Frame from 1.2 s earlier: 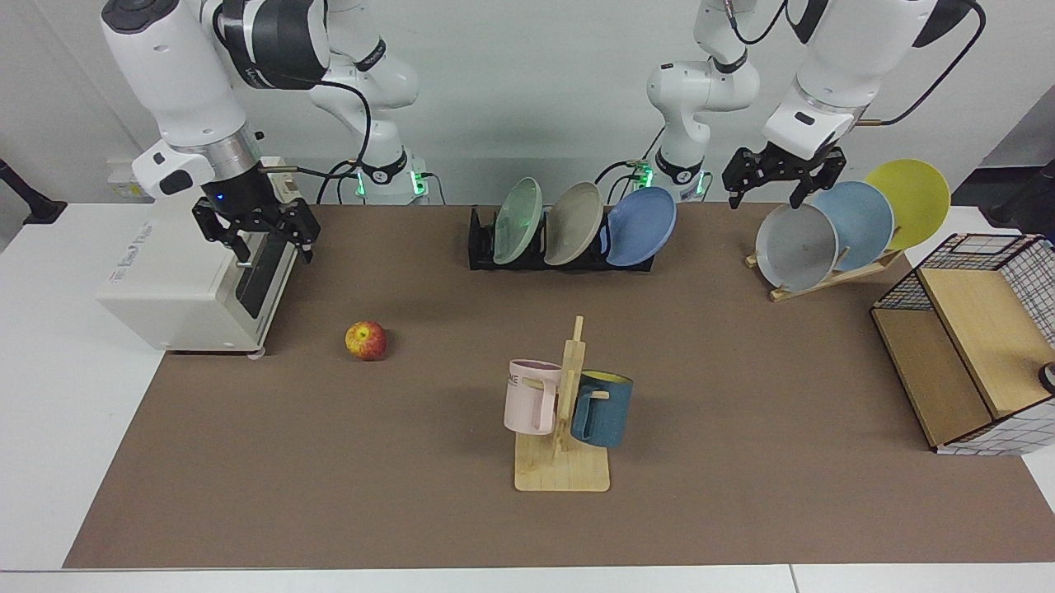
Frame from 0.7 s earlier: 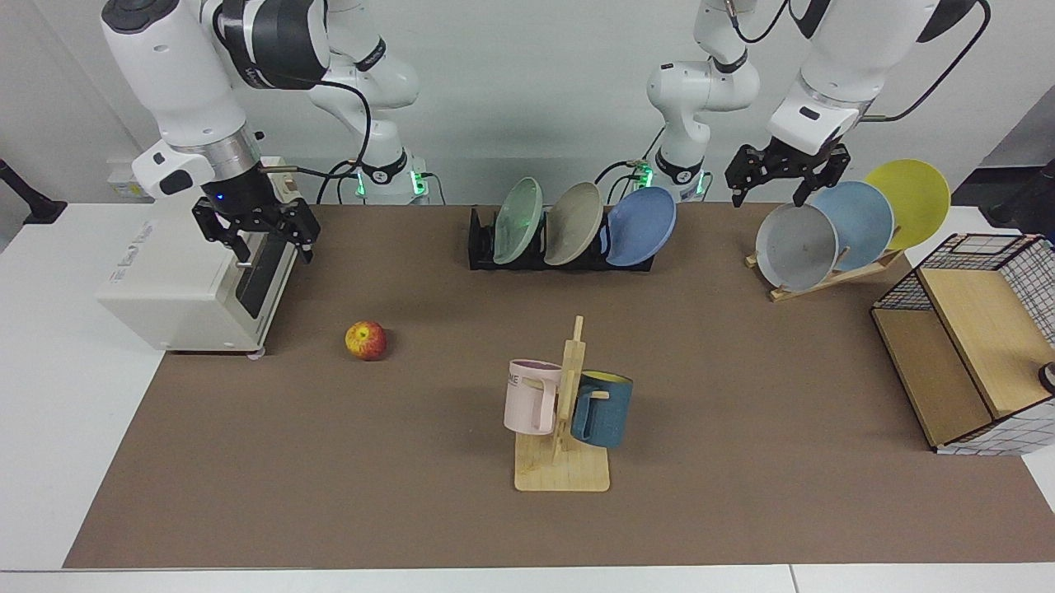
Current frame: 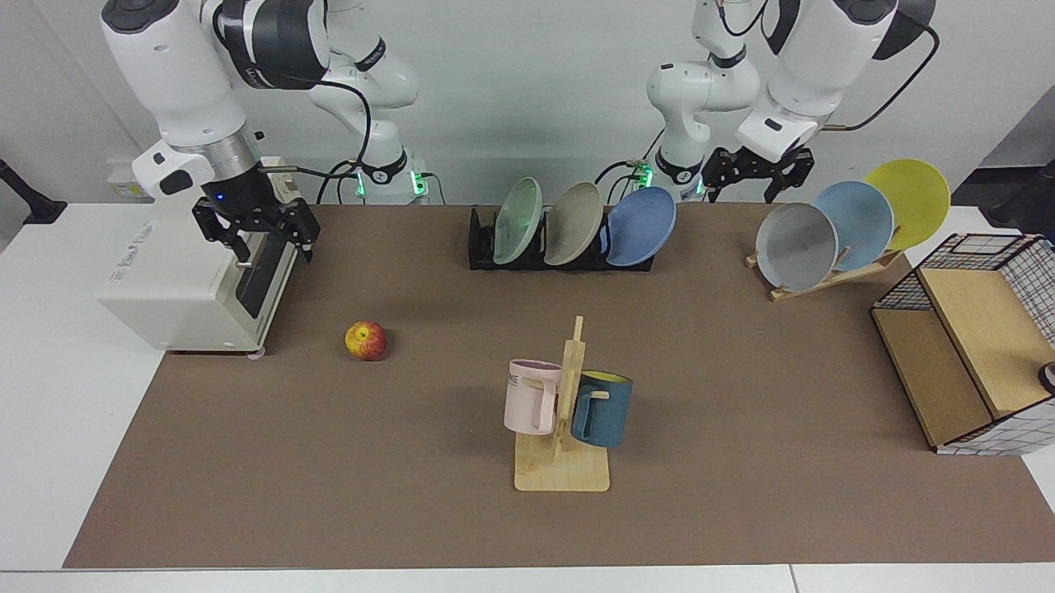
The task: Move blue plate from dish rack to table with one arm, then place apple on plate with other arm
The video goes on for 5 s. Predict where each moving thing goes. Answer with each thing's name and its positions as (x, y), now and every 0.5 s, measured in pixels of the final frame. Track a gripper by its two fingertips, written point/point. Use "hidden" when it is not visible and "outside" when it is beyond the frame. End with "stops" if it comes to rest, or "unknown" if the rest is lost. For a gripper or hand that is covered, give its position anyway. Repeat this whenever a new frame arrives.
blue plate: (638, 226) (638, 226) (637, 226) (650, 227) (668, 275) (630, 311) (581, 334) stops
red-yellow apple: (366, 341) (366, 341) (366, 341) (366, 341) (366, 341) (367, 341) (367, 341) (363, 341) (360, 341) (372, 335) (420, 320)
robot's left gripper: (714, 201)/(767, 200) (663, 231)/(707, 232) (641, 224)/(671, 226) (664, 210)/(671, 211) (705, 252)/(712, 252) (639, 322)/(645, 323) (613, 314)/(638, 321) (687, 269)/(738, 277) (734, 233)/(792, 237) (740, 232)/(799, 237) (745, 232)/(804, 237)
robot's right gripper: (250, 262)/(308, 262) (250, 262)/(308, 262) (250, 261)/(308, 262) (281, 269)/(340, 267) (329, 331)/(382, 328) (348, 343)/(395, 341) (347, 348)/(392, 346) (341, 347)/(387, 346) (338, 344)/(383, 343) (351, 344)/(387, 342) (399, 327)/(439, 324)

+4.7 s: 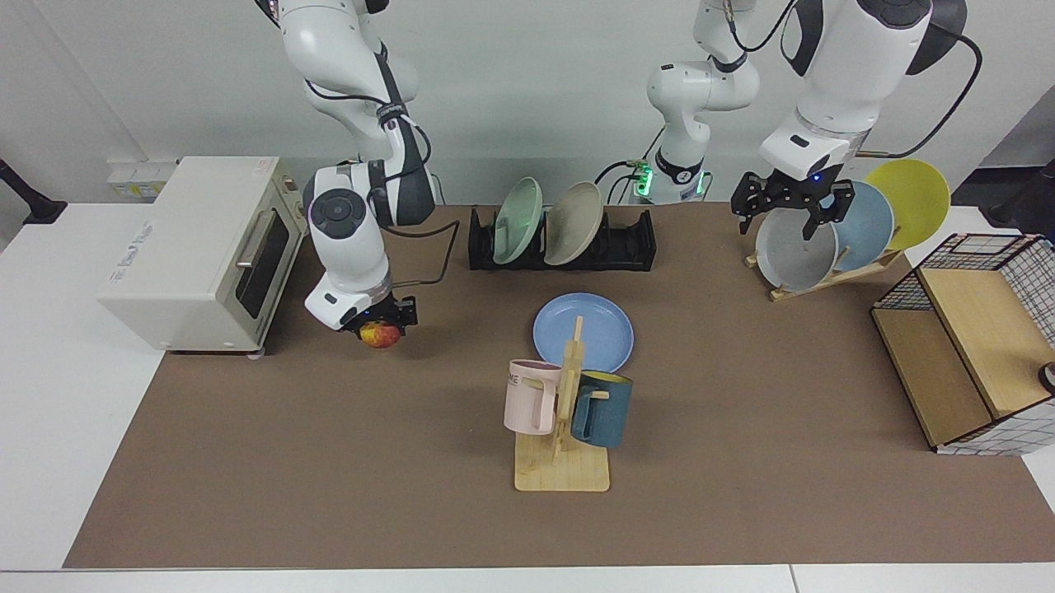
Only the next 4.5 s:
red-yellow apple: (379, 331) (458, 310) (550, 304) (580, 310) stops
robot's right gripper: (363, 338)/(401, 334) (439, 316)/(477, 313) (535, 305)/(573, 304) (564, 315)/(600, 315) (568, 320)/(604, 319) (554, 317)/(600, 317) (490, 334)/(543, 326) (363, 363)/(419, 354) (309, 308)/(369, 302) (300, 261)/(359, 258)

